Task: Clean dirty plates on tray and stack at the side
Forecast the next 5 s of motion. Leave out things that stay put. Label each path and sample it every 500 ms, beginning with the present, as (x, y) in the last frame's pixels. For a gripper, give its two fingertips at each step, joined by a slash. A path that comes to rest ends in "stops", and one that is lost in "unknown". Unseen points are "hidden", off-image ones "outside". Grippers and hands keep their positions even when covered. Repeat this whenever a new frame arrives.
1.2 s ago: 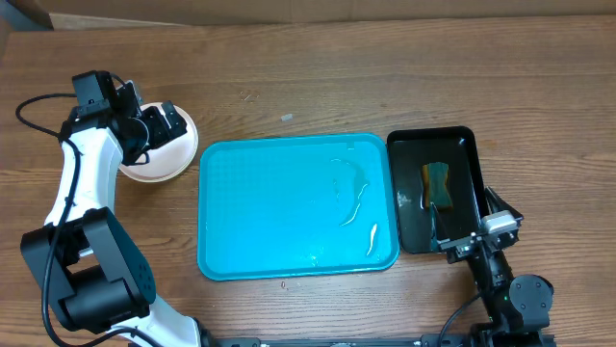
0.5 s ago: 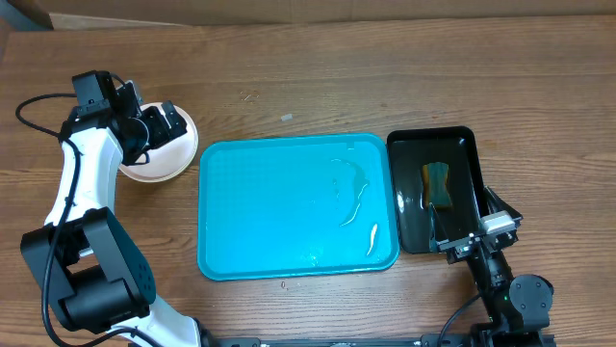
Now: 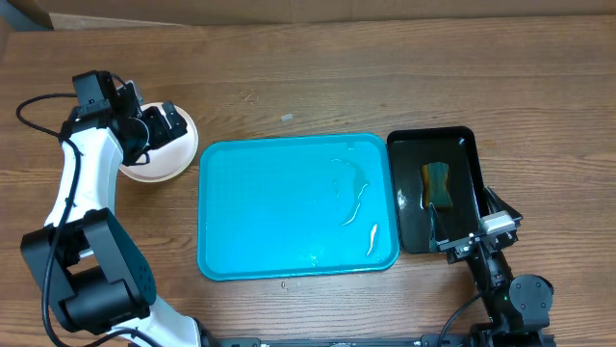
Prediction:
robot's left gripper: (149, 143)/(186, 122) (116, 100)/(168, 84) (118, 127)/(177, 116) (162, 190)/(214, 186) (152, 184)/(212, 193) (170, 193)/(221, 195) (167, 206)/(217, 201) stops

